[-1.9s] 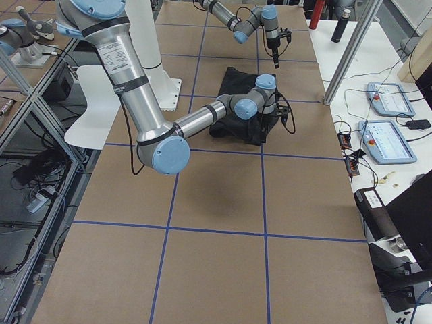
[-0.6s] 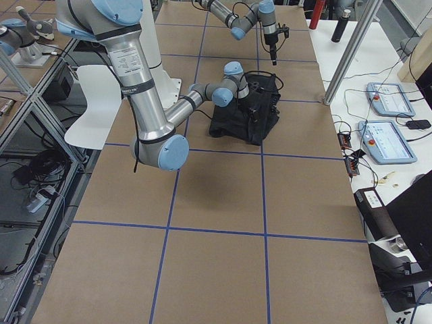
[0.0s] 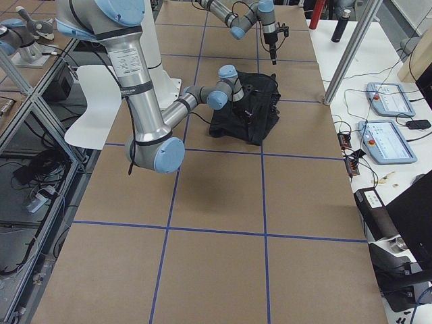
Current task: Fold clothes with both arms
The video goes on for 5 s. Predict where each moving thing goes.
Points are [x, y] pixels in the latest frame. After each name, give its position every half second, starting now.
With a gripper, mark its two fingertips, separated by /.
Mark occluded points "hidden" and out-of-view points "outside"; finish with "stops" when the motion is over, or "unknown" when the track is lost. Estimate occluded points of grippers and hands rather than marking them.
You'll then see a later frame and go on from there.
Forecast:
robot's right gripper: [243, 122]/[250, 126] [244, 124]/[248, 126] [246, 125]/[250, 126] [245, 124]/[250, 126] [244, 125]/[248, 127] [251, 126]/[251, 126] [257, 128]/[257, 128] [255, 124]/[255, 124] [244, 117]/[253, 122] [239, 119]/[249, 125] [244, 125]/[250, 127]

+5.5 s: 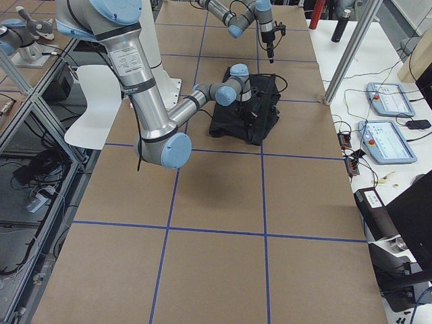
robot's left gripper: [272, 57]/[271, 63] [272, 57]/[271, 63] [272, 56]/[272, 63] [272, 56]/[271, 63] [272, 56]/[271, 63] [269, 56]/[268, 61] [249, 62]/[247, 67] [233, 64]/[230, 69] [230, 65]/[226, 70] stops
robot's right gripper: [246, 127]/[250, 128] [248, 127]/[249, 127] [254, 130]/[254, 130] [263, 133]/[263, 133] [269, 134]/[270, 135] [272, 128]/[281, 134] [270, 122]/[281, 134] [263, 123]/[273, 135] stops

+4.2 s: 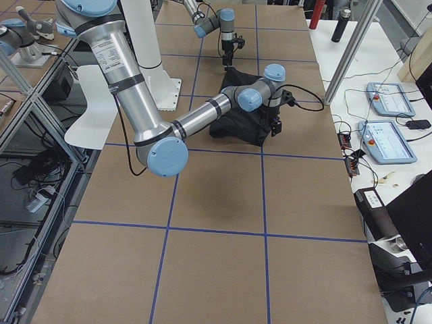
black garment: [247, 107] [247, 107] [247, 107] [246, 106] [255, 100] [263, 95] [268, 94] stops
robot's left gripper: [230, 66]/[226, 71] [229, 68]/[227, 71] [230, 69]/[228, 71] [234, 67]/[234, 67] [255, 61]/[255, 61] [288, 63]/[288, 63] [300, 63]/[299, 64] [303, 50]/[300, 57] [278, 48]/[276, 54] [243, 61]/[243, 64] [224, 73]/[227, 76]

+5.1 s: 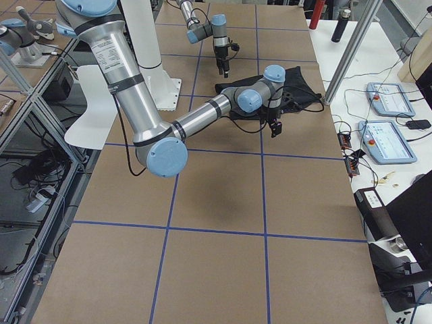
black garment: [269, 93] [269, 93] [269, 93] [269, 93] [269, 93] [269, 93] [269, 93] [269, 93] [266, 92] [259, 90] [252, 88]
robot's left gripper: [221, 75]/[226, 78] [215, 80]/[221, 82] [215, 83]/[219, 85] [216, 84]/[219, 85] [216, 82]/[220, 84] [216, 82]/[222, 85] [219, 85]/[224, 88] [223, 87]/[224, 88] [221, 85]/[221, 85] [213, 74]/[213, 74] [211, 69]/[211, 69]
robot's right gripper: [262, 125]/[273, 136] [262, 124]/[273, 136] [262, 124]/[273, 136] [262, 124]/[273, 136] [262, 124]/[273, 136] [262, 125]/[273, 137] [262, 125]/[273, 137] [262, 125]/[273, 137] [262, 125]/[273, 137] [257, 117]/[265, 130] [234, 100]/[234, 113]

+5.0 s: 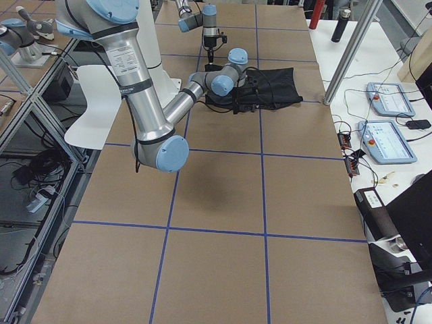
black garment: [252, 88] [252, 88] [252, 88] [252, 88] [252, 88] [252, 88] [252, 88] [251, 89] [247, 90] [242, 91] [238, 92]
robot's left gripper: [211, 69]/[211, 69] [211, 69]/[211, 69] [211, 69]/[211, 69] [210, 69]/[210, 69] [210, 69]/[210, 69] [210, 69]/[210, 69] [210, 69]/[210, 69] [210, 69]/[210, 69] [210, 69]/[210, 69] [209, 67]/[209, 67] [199, 54]/[199, 54]
robot's right gripper: [234, 100]/[235, 114] [224, 92]/[219, 103] [229, 90]/[223, 101] [228, 93]/[222, 103] [227, 97]/[223, 105] [227, 100]/[223, 107] [226, 102]/[223, 108] [226, 103]/[224, 107] [225, 104]/[225, 104] [220, 99]/[220, 100] [202, 91]/[202, 92]

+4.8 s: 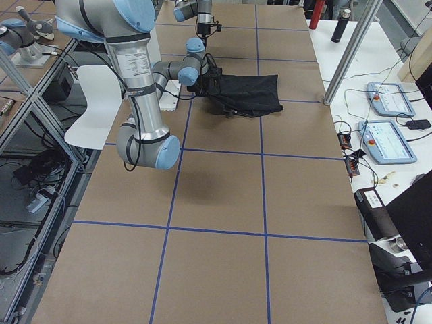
black garment: [238, 92] [237, 91] [237, 92] [241, 93] [244, 93] [248, 94] stops
robot's left gripper: [203, 59]/[203, 59] [198, 53]/[198, 53] [214, 57]/[214, 57] [236, 65]/[236, 65] [252, 65]/[252, 65] [262, 68]/[262, 68] [265, 70]/[265, 70] [269, 62]/[271, 66] [269, 58]/[270, 63] [268, 57]/[268, 62] [269, 51]/[268, 56]
robot's right gripper: [207, 95]/[207, 96] [203, 84]/[203, 85] [224, 85]/[224, 85] [236, 93]/[235, 93] [244, 97]/[243, 97] [252, 104]/[252, 104] [259, 107]/[259, 108] [264, 93]/[260, 101] [242, 85]/[239, 95] [234, 83]/[232, 88] [240, 86]/[240, 86]

